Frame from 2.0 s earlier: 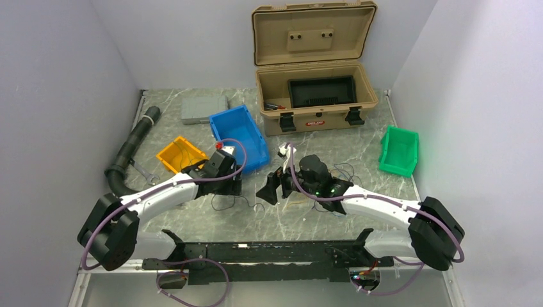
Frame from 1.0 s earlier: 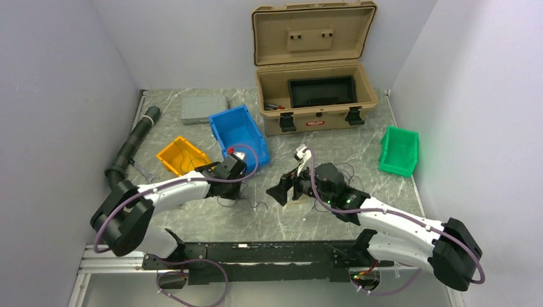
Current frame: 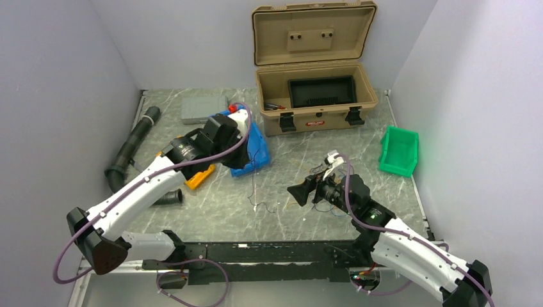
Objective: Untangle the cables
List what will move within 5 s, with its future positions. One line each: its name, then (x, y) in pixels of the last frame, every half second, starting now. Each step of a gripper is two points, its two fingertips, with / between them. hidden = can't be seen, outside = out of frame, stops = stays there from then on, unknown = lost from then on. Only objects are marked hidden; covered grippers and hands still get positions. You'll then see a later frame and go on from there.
thin dark cable: (257, 188) (256, 169) (255, 167) (255, 155) (256, 145) (259, 140) (262, 145) (266, 153) (272, 185) (276, 198) (276, 207)
robot's left gripper: (249, 161)/(249, 161) (256, 160)/(256, 160) (258, 159)/(258, 159) (250, 148)/(250, 148) (253, 135)/(253, 135) (258, 131)/(258, 131) (261, 128)/(261, 128) (265, 149)/(265, 149) (263, 193)/(263, 193) (272, 198)/(272, 198) (274, 201)/(274, 201)
robot's right gripper: (288, 188)/(305, 178) (270, 199)/(280, 187) (255, 199)/(260, 191) (249, 176)/(250, 175) (249, 162)/(256, 158) (248, 175)/(262, 162) (257, 171)/(257, 171) (273, 162)/(273, 161) (278, 190)/(279, 190) (278, 202)/(279, 202) (275, 204)/(282, 204)

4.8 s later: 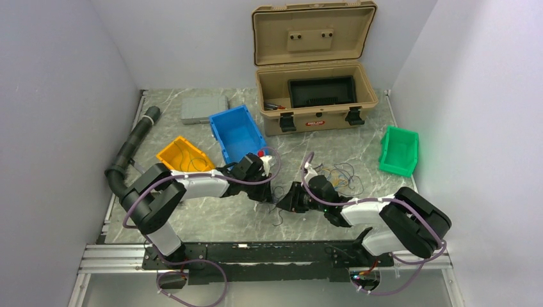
thin dark cable: (277, 206) (274, 208) (277, 198) (288, 184) (337, 160) (373, 163) hidden hidden hidden (400, 148) (400, 148)
robot's left gripper: (272, 201)/(272, 201) (275, 202)/(275, 202) (274, 202)/(274, 202) (253, 171)/(272, 178) (227, 162)/(249, 171) (228, 175)/(249, 187) (230, 172)/(250, 185) (234, 170)/(253, 183) (235, 173)/(254, 184) (249, 182)/(267, 192) (270, 190)/(288, 199)
robot's right gripper: (277, 205)/(281, 205) (275, 201)/(281, 202) (276, 202)/(277, 202) (288, 176)/(289, 176) (351, 153)/(352, 154) (410, 164)/(411, 164) (403, 149)/(404, 149) (400, 136)/(415, 149) (372, 137)/(392, 151) (347, 156)/(364, 168) (338, 168)/(355, 178)

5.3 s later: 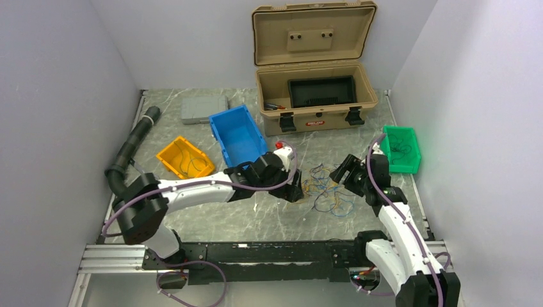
orange cable: (311, 189) (311, 189) (309, 188) (307, 186) (306, 185) (306, 187) (304, 188) (301, 188) (295, 183) (272, 168) (258, 159)
robot's left gripper: (285, 188)/(303, 196) (292, 193)/(302, 197) (302, 189)/(302, 189) (294, 188)/(295, 188) (284, 177)/(292, 189) (295, 180)/(300, 192) (297, 191)/(297, 191) (295, 193)/(295, 193) (282, 189)/(282, 189) (234, 162)/(234, 162) (237, 154)/(237, 154)
robot's right gripper: (332, 174)/(347, 183) (321, 181)/(333, 188) (316, 185)/(327, 192) (312, 182)/(323, 190) (311, 177)/(324, 185) (313, 177)/(326, 184) (314, 182)/(326, 189) (307, 188)/(317, 193) (336, 181)/(337, 182) (365, 184)/(365, 185) (337, 169)/(354, 179)

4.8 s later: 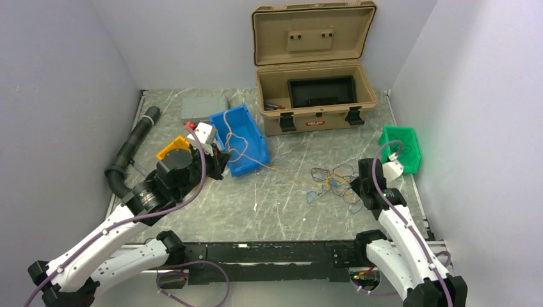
orange cable: (251, 156) (262, 159) (256, 150) (253, 146) (272, 139) (285, 140) (286, 149) (285, 153) (284, 153) (281, 151) (278, 149)
yellow-orange cable: (339, 186) (329, 192) (320, 192) (312, 189) (302, 172) (298, 167) (291, 176) (286, 179) (286, 177) (285, 173) (283, 169)
blue cable: (336, 193) (325, 197) (311, 198) (305, 197) (296, 181) (295, 178) (286, 186) (281, 186) (281, 185) (278, 182) (276, 179)
dark purple cable: (336, 181) (332, 190) (327, 193) (319, 193) (302, 182) (300, 186) (302, 195) stops
robot's left gripper: (231, 154)/(231, 154) (245, 150)/(245, 150) (249, 146)/(249, 146) (245, 140)/(245, 140) (246, 148)/(246, 148) (264, 155)/(264, 155) (285, 156)/(286, 157) (287, 153)/(291, 159) (291, 154)/(291, 154) (288, 151)/(288, 151) (288, 147)/(288, 147)
robot's right gripper: (358, 183)/(358, 183) (315, 165)/(331, 162) (287, 181)/(296, 171) (290, 184)/(290, 183) (302, 132)/(302, 132) (296, 129)/(296, 129) (286, 141)/(286, 141) (281, 142)/(281, 141) (283, 145)/(290, 141) (296, 178)/(313, 170) (282, 187)/(293, 174)

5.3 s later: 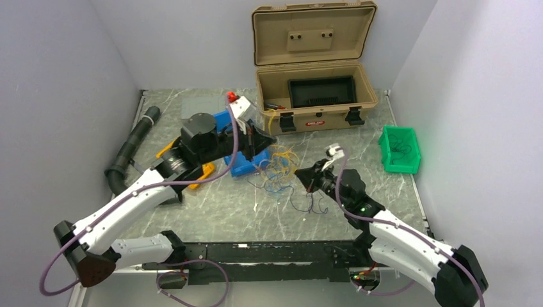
orange cable: (275, 148) (246, 150) (217, 153) (241, 149) (251, 143) (256, 129) (244, 121) (236, 126) (234, 142) stops
yellow-orange cable: (283, 166) (297, 173) (312, 180) stops
blue cable: (275, 176) (295, 179) (315, 181) (316, 181) (318, 183) stops
robot's left gripper: (275, 138)/(275, 138) (211, 112)/(211, 112) (224, 115)/(224, 115) (244, 111)/(244, 111) (263, 106)/(263, 106) (264, 99)/(264, 99) (235, 87)/(235, 87) (233, 87)/(233, 87) (236, 117)/(236, 117) (237, 124)/(240, 124) (239, 118)/(260, 122)
robot's right gripper: (296, 170)/(296, 170) (344, 184)/(344, 184) (316, 171)/(339, 176) (280, 178)/(295, 165) (264, 178)/(272, 159) (252, 155)/(256, 148) (243, 121)/(244, 121) (238, 113)/(238, 113) (238, 130)/(252, 124) (262, 120)/(281, 113) (305, 163)/(324, 162)

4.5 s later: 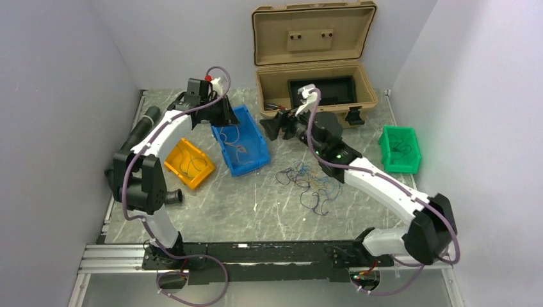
yellow-orange cable: (312, 180) (312, 180) (312, 180) (314, 178) (319, 175) (323, 168) (326, 156) (330, 138) (355, 114) (372, 117) (366, 115)
robot's left gripper: (237, 124)/(240, 124) (239, 119)/(260, 122) (262, 141)/(282, 151) (270, 146)/(289, 155) (285, 153)/(300, 162) (298, 167)/(309, 180) (317, 167)/(328, 183) (324, 164)/(334, 176) (308, 188)/(313, 192) (298, 194)/(306, 199) (307, 153)/(322, 167)
robot's right gripper: (261, 120)/(280, 113) (304, 162)/(324, 161) (304, 174)/(321, 172) (310, 174)/(311, 174) (311, 152)/(312, 152) (312, 152)/(312, 152) (323, 137)/(323, 137) (335, 120)/(336, 120) (374, 75)/(374, 75) (412, 55)/(413, 55) (392, 55)/(393, 55)

